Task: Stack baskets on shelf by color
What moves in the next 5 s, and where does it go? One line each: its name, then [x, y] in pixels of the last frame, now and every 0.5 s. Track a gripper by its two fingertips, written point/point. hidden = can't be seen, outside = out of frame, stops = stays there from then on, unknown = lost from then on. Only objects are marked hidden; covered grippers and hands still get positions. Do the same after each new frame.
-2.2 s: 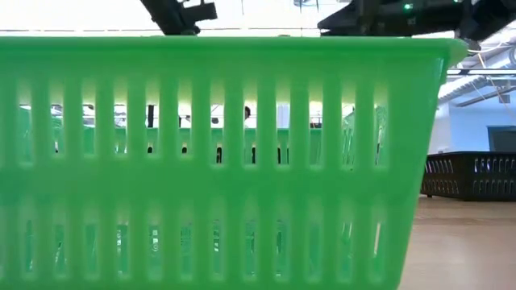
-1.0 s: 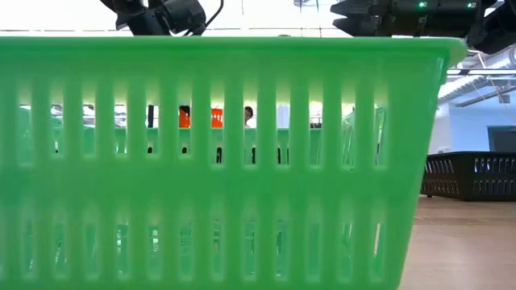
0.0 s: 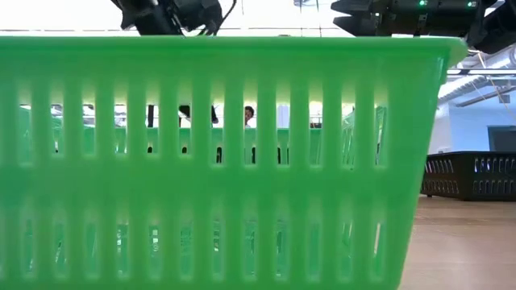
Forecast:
black plastic basket: hidden hidden hidden hidden hidden hidden hidden hidden hidden [105, 129] [150, 130]
left gripper: [188, 125]/[216, 123] [182, 137]/[203, 137] [183, 123]/[203, 121] [187, 108]/[207, 106] [199, 95]/[224, 93] [191, 93]/[222, 91] [150, 97]/[195, 95] [88, 114]/[137, 113] [91, 152]/[112, 152] [97, 129]/[106, 129] [143, 123]/[149, 123]
right gripper: [331, 7]/[332, 22] [331, 7]/[332, 22] [330, 9]/[332, 24] [328, 20]/[330, 34] [333, 62]/[339, 72] [383, 83]/[399, 91] [418, 103]/[436, 111] [381, 85]/[397, 93] [388, 102]/[404, 110] [391, 108]/[407, 116] [393, 119]/[408, 126]

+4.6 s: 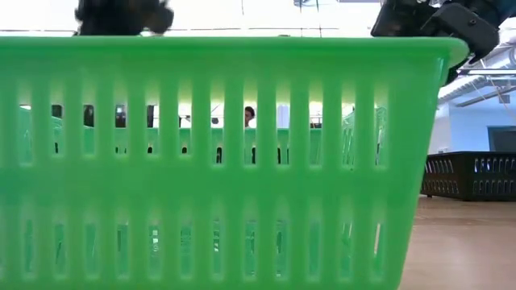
black plastic basket: [105, 129] [161, 130] [218, 132] [263, 133] hidden hidden hidden hidden hidden hidden hidden
black plastic basket: [203, 165] [203, 165] [203, 165] [203, 165] [203, 165] [203, 165] [203, 165] [203, 165] [203, 165] [203, 165] [210, 143]
left gripper: [98, 125]/[105, 125] [154, 123]/[161, 123] [210, 121]/[217, 121] [255, 121]/[261, 121] [256, 129]/[263, 129] [254, 131]/[267, 130] [230, 114]/[264, 112] [200, 109]/[241, 107] [188, 130]/[216, 127] [190, 148]/[212, 148] [196, 143]/[207, 143]
right gripper: [392, 109]/[407, 117] [393, 122]/[408, 128] [394, 135]/[409, 140] [395, 144]/[409, 148] [392, 138]/[407, 143] [392, 137]/[406, 142] [392, 137]/[406, 142] [391, 134]/[405, 139] stops

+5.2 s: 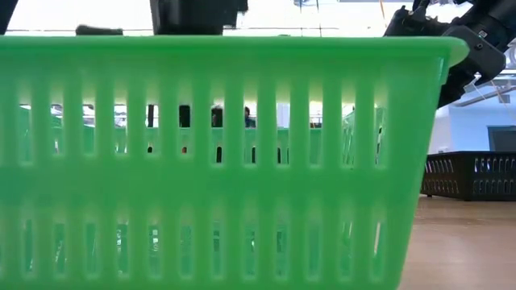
black plastic basket: [214, 133] [273, 35] [268, 88] [262, 118] [260, 119] [258, 120] [258, 122] [259, 127] [261, 135] [261, 146] [261, 147]
left gripper: [198, 139]/[205, 139] [256, 37]/[261, 34] [258, 87]/[263, 86] [257, 115]/[263, 115] [256, 114]/[262, 114] [256, 113]/[261, 113] [256, 115]/[261, 115] [255, 121]/[261, 121] [254, 129]/[261, 129] [250, 138]/[264, 138] [250, 138]/[266, 138]

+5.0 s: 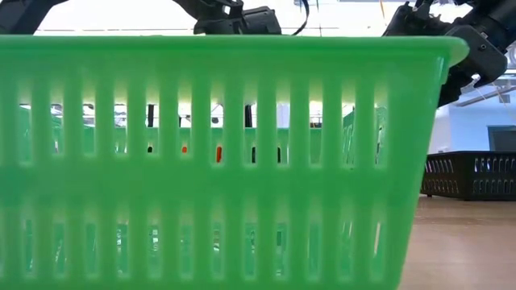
left gripper: [250, 138]/[266, 138] [255, 129]/[264, 129] [251, 141]/[260, 141] [251, 141]/[260, 141] [251, 143]/[260, 143] [251, 145]/[260, 145] [253, 134]/[262, 134] [261, 113]/[274, 113] [302, 102]/[323, 101] [363, 127]/[384, 124] [399, 161]/[411, 157]
right gripper: [389, 129]/[403, 134] [389, 129]/[403, 134] [389, 129]/[403, 134] [389, 129]/[403, 134] [389, 129]/[403, 133] [389, 128]/[403, 133] [388, 127]/[403, 132] [382, 103]/[396, 109] [395, 48]/[405, 53] [426, 20]/[432, 20] [420, 26]/[427, 25]

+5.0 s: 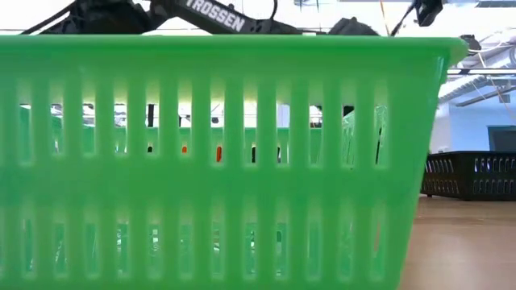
black plastic basket: [471, 176] [463, 158] [343, 121] [283, 112] [259, 115] [256, 118] [258, 122] [260, 122] [258, 128] [257, 137] [255, 146]
left gripper: [399, 161]/[411, 157] [400, 161]/[406, 159] [318, 115]/[324, 115] [273, 106]/[279, 106] [254, 109]/[259, 109] [250, 111]/[256, 111] [252, 112]/[258, 112] [254, 113]/[259, 113] [255, 118]/[260, 118] [248, 124]/[262, 124] [239, 129]/[264, 129]

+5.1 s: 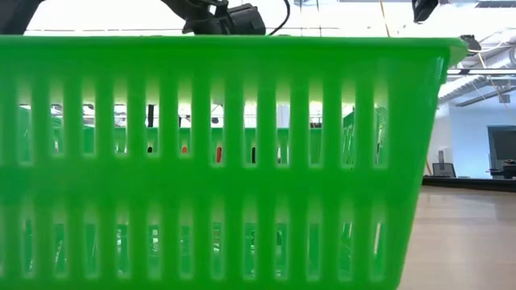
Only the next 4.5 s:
left gripper: [237, 130]/[264, 130] [215, 105]/[244, 104] [101, 48]/[129, 56] outside outside outside [1, 71]/[3, 65] [9, 126]/[20, 126] [51, 60]/[58, 60] [214, 37]/[220, 36]

